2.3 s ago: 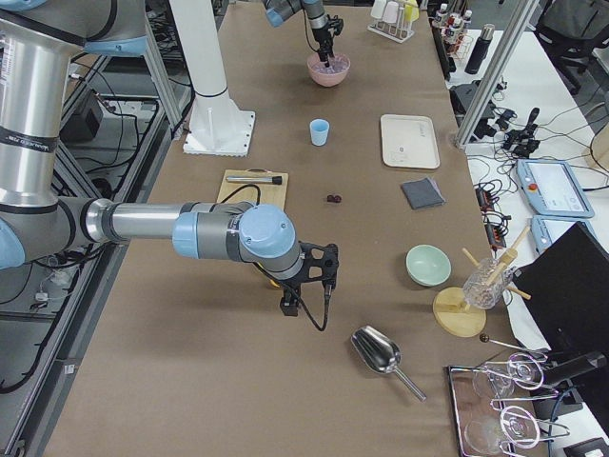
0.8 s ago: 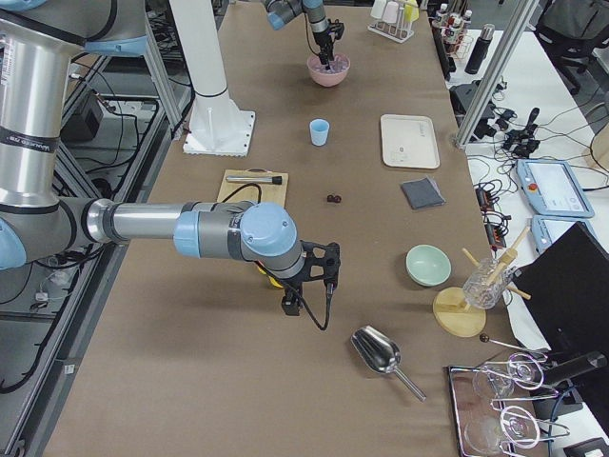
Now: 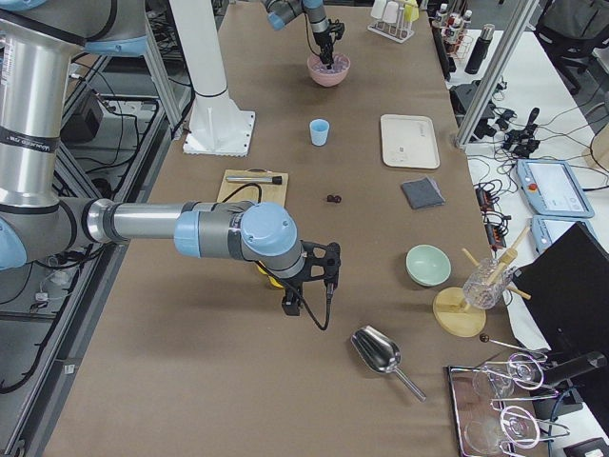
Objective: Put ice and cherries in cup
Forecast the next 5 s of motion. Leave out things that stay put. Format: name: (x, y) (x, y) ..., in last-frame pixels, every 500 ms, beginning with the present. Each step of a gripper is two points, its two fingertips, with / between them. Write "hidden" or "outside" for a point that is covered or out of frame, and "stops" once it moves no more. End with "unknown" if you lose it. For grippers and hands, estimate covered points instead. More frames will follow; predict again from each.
ice cube: (328, 68) (328, 68) (328, 68) (328, 68) (329, 66) (335, 59) (340, 60) (333, 80) (326, 101) (321, 116) hidden
robot's left gripper: (331, 66)/(328, 72) (331, 67)/(329, 72) (330, 67)/(328, 72) (329, 69)/(326, 74) (328, 69)/(327, 73) (336, 58)/(335, 61) (349, 56)/(347, 58) (343, 84)/(340, 86) (326, 110)/(323, 113) (320, 117)/(318, 120) (320, 117)/(315, 122)

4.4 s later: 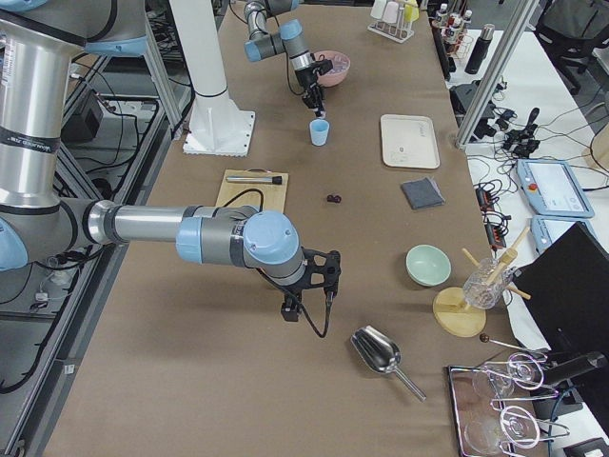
pair of dark red cherries: (334, 199) (334, 199) (334, 199) (334, 199) (334, 199) (334, 199) (334, 199) (334, 199) (334, 199) (334, 192) (333, 180)
robot's left gripper: (322, 116)/(319, 119) (319, 119)/(316, 121) (324, 108)/(315, 117) (348, 80)/(341, 88) (372, 50)/(370, 59) (375, 12)/(375, 20) (367, 2)/(367, 10) outside/(365, 3) stops
robot's right gripper: (302, 275)/(298, 312) (305, 274)/(301, 310) (315, 267)/(312, 303) (346, 228)/(346, 261) (363, 177)/(366, 203) (347, 159)/(353, 180) (337, 177)/(342, 196) (335, 190)/(340, 208) (332, 194)/(336, 208) (330, 198)/(330, 201) (329, 185)/(330, 188)

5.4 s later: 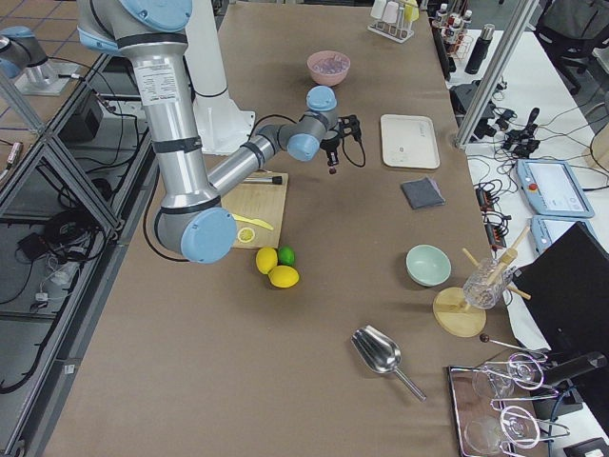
pair of dark red cherries: (332, 170) (325, 148) (318, 126) (318, 126) (318, 126) (319, 128) hidden hidden hidden hidden hidden
robot's left gripper: outside outside outside outside outside outside outside outside/(342, 0) outside outside/(336, 0) outside
robot's right gripper: (332, 162)/(333, 165) (328, 128)/(329, 131) (316, 118)/(317, 121) (315, 116)/(315, 119) (317, 119)/(318, 121) (321, 110)/(323, 122) (334, 107)/(334, 126) (358, 124)/(357, 145) (360, 197)/(365, 222) (331, 259)/(334, 291) (315, 280)/(314, 314)

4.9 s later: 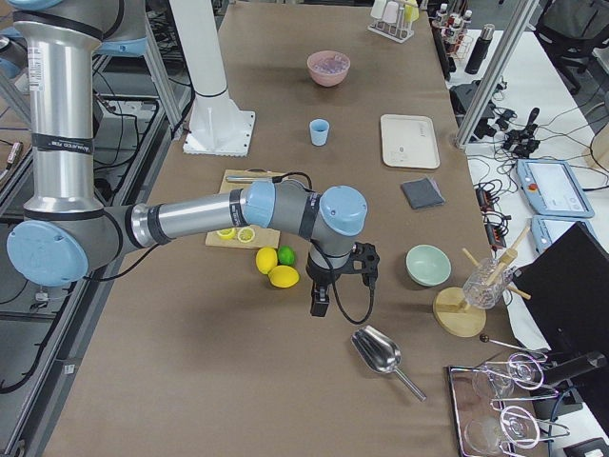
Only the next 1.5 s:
robot's right gripper: (315, 278)/(315, 312) (309, 293)/(308, 328) (308, 303)/(306, 338) (310, 303)/(309, 338)

